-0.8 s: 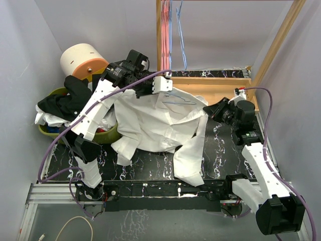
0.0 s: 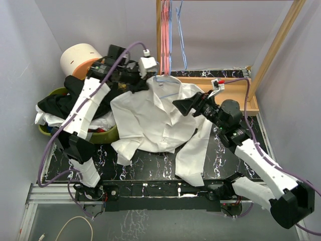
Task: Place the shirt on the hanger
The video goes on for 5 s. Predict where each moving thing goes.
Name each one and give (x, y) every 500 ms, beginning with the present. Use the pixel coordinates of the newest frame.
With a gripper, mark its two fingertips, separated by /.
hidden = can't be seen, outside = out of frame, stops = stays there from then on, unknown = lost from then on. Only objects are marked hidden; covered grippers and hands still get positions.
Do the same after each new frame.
white shirt: (160, 123) (165, 136) (167, 140) (165, 138) (165, 137) (165, 136) (165, 136) (166, 135) (168, 133) (180, 125) (197, 107)
blue wire hanger: (163, 90) (162, 115) (161, 122) (162, 119) (162, 115) (163, 113) (166, 112) (170, 111) (181, 109) (205, 92) (228, 61)
robot's left gripper: (150, 89)/(150, 89) (146, 113)/(146, 114) (145, 120)/(145, 121) (148, 116)/(147, 117) (150, 114)/(150, 115) (154, 113)/(154, 114) (156, 113)/(156, 114) (153, 101)/(153, 116) (148, 88)/(153, 104) (125, 68)/(140, 83) (112, 62)/(131, 74)
robot's right gripper: (173, 101)/(184, 99) (183, 115)/(196, 97) (186, 128)/(191, 112) (183, 134)/(187, 123) (178, 123)/(179, 121) (173, 122)/(173, 121) (174, 121)/(174, 120) (181, 125)/(182, 124) (189, 122)/(190, 122) (210, 104)/(212, 103) (235, 71)/(237, 71)

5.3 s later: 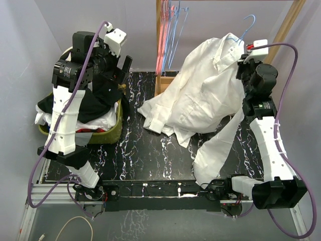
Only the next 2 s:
white shirt: (203, 98) (227, 83) (236, 82) (239, 83) (239, 85)
blue wire hanger: (234, 46) (260, 19) (268, 17) (271, 19) (272, 22)
robot's left gripper: (111, 63)/(129, 74) (109, 62)/(128, 73) (108, 57)/(128, 68) (106, 56)/(126, 66) (96, 53)/(118, 62)
robot's right gripper: (242, 58)/(243, 58) (266, 34)/(268, 34) (275, 29)/(277, 29) (272, 31)/(274, 31) (273, 32)/(296, 38)

